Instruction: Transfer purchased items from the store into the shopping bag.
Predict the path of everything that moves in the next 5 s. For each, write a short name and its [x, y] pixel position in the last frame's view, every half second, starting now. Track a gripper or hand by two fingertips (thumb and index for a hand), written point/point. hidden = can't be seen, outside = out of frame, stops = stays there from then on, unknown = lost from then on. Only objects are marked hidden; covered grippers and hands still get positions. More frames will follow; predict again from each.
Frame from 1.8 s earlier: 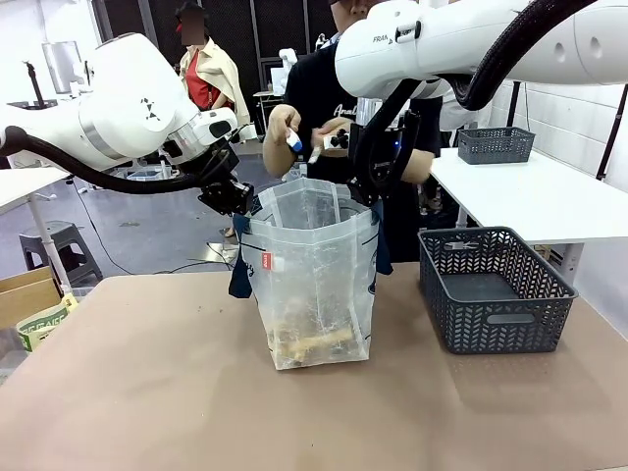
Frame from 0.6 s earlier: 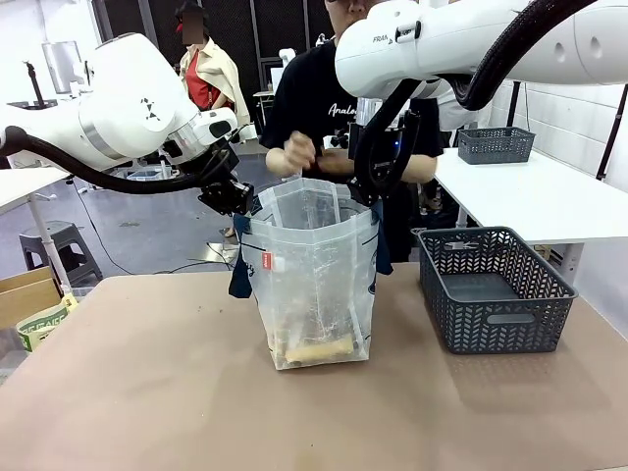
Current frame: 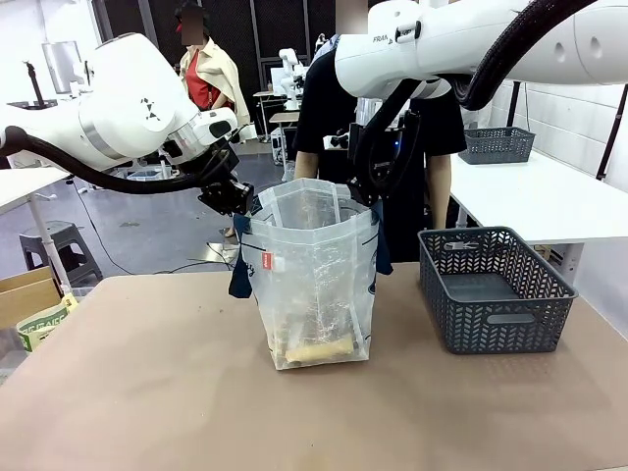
dark gray plastic basket: [494, 290] [494, 290] [494, 290] [494, 290] [488, 275] [507, 239] [532, 200] [551, 178] [557, 181] stops
hand on the left: [308, 209]/[302, 222] [308, 209]/[302, 222] [307, 210]/[301, 222] [302, 218]/[296, 231] outside outside outside [410, 269]/[408, 284] stops
hand on the right: [436, 243]/[441, 256] [433, 241]/[439, 254] [432, 231]/[445, 239] [453, 227]/[462, 241] [457, 213]/[463, 232] [471, 193]/[474, 210] [489, 172]/[489, 187] [509, 160]/[506, 175] [519, 163]/[514, 176] [519, 165]/[515, 178] [509, 165]/[508, 177]
robot's left gripper: [250, 228]/[250, 228] [250, 228]/[250, 228] [250, 228]/[250, 228] [250, 228]/[250, 228] [250, 228]/[250, 228] [250, 228]/[250, 228] [257, 227]/[257, 227] [265, 225]/[265, 225] [266, 226]/[266, 226] [268, 232]/[268, 232] [272, 231]/[271, 232]
robot's right gripper: [372, 223]/[371, 223] [372, 223]/[371, 223] [372, 223]/[371, 223] [372, 223]/[371, 223] [372, 223]/[371, 223] [372, 223]/[371, 223] [364, 224]/[364, 224] [360, 225]/[359, 225] [359, 225]/[359, 225] [354, 231]/[353, 231] [353, 230]/[352, 230]

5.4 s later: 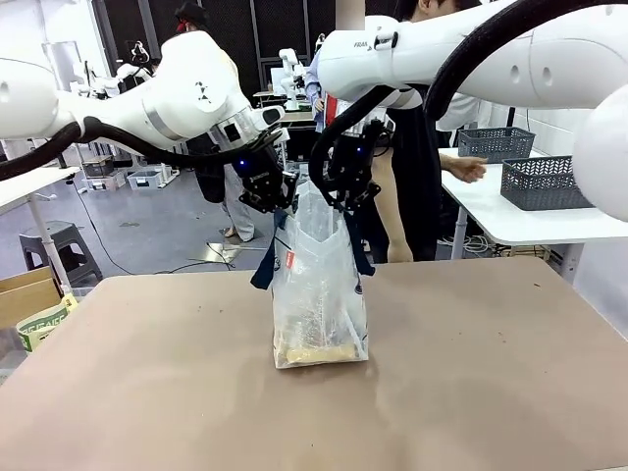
dark gray plastic basket: [496, 145] [496, 145] [496, 145] [496, 145] [494, 150] [493, 154] [504, 161] [517, 163] stops
hand on the right: [487, 160]/[486, 170] outside outside [448, 162]/[452, 171] [460, 154]/[462, 163] [472, 147]/[472, 156] [486, 150]/[485, 159] [498, 153]/[496, 161] outside outside outside
robot's left gripper: [291, 226]/[291, 226] [299, 225]/[298, 225] [300, 225]/[300, 225] [302, 225]/[302, 225] [307, 223]/[307, 223] [309, 222]/[309, 222] [323, 213]/[309, 217] [337, 194]/[308, 205] [338, 212]/[304, 223] [333, 218]/[300, 227] [326, 225]/[309, 229]
robot's right gripper: [340, 227]/[340, 227] [331, 225]/[331, 225] [332, 226]/[332, 226] [330, 226]/[330, 225] [326, 223]/[326, 222] [321, 225]/[320, 225] stops

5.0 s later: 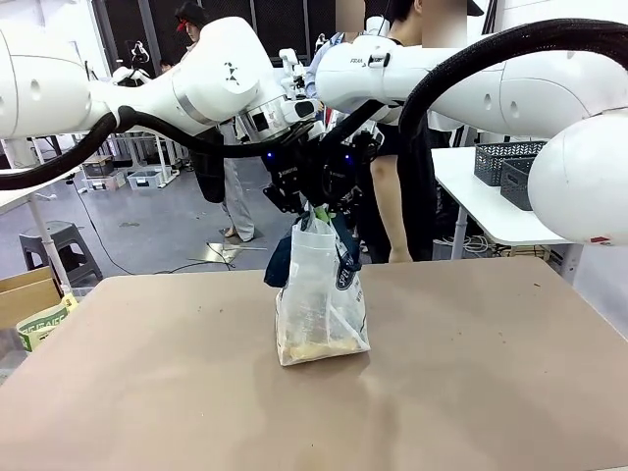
hand on the left: [413, 269]/[409, 284] [411, 269]/[407, 284] [422, 269]/[419, 284] [425, 269]/[422, 284] [427, 269]/[423, 284] [432, 268]/[428, 283] [437, 267]/[433, 282] [439, 267]/[435, 282] [439, 267]/[435, 282] [441, 267]/[437, 282] [445, 267]/[441, 282]
robot's left gripper: [326, 225]/[309, 229] [316, 227]/[316, 227] [311, 225]/[310, 225] stops
robot's right gripper: [323, 227]/[322, 227] [320, 226]/[320, 226] [318, 224]/[318, 224] [316, 218]/[316, 218] [316, 219]/[316, 219] [318, 219]/[315, 218] [339, 214]/[315, 206] [367, 202]/[331, 186] [406, 193]/[374, 177] [429, 189]/[406, 189] [430, 189]/[407, 191]

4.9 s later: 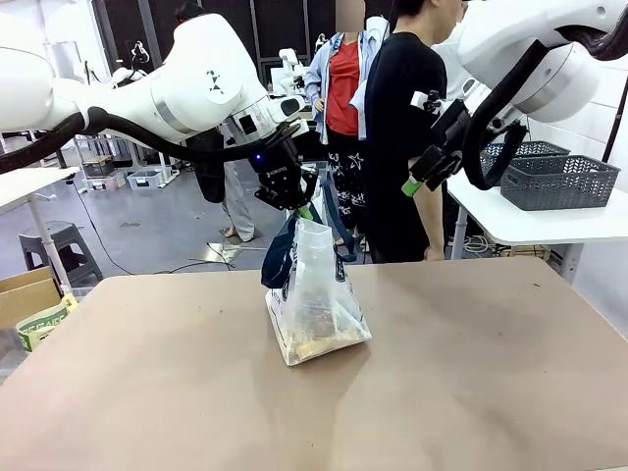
translucent tote bag with navy handles: [315, 280] [313, 277] [284, 272] [220, 269] [160, 275] [118, 282] [96, 286] [92, 290] stops
robot's left gripper: [309, 223]/[308, 224] [309, 223]/[308, 224] [273, 205]/[272, 205] [207, 204]/[206, 204] [146, 224]/[145, 224] [98, 237]/[98, 236] [71, 242]/[70, 242] [71, 252]/[70, 252] [71, 251]/[70, 251] [72, 252]/[70, 251] [79, 248]/[60, 241]

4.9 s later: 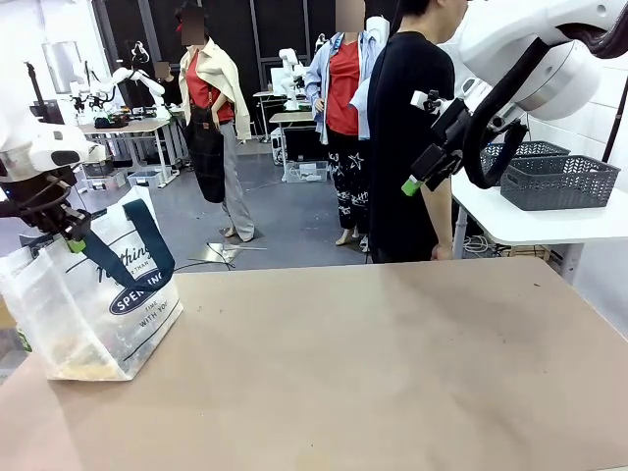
robot's left gripper: [78, 250]/[63, 245] [83, 239]/[47, 226] [86, 221]/[42, 205] [120, 183]/[84, 171] [174, 150]/[152, 139] [194, 175]/[187, 164] [195, 201]/[192, 188] stops

